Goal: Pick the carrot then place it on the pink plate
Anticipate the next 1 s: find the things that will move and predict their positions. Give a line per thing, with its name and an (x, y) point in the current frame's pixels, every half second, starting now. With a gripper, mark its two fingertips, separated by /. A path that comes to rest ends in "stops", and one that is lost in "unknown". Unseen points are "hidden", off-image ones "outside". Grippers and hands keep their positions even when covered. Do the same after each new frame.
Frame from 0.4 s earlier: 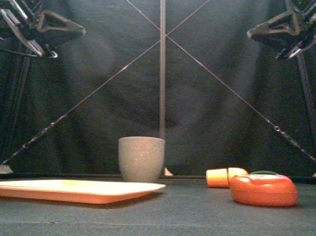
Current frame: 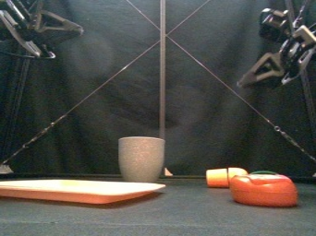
right gripper: (239, 85)/(238, 85) (238, 123)/(236, 123) (236, 158)/(232, 156)

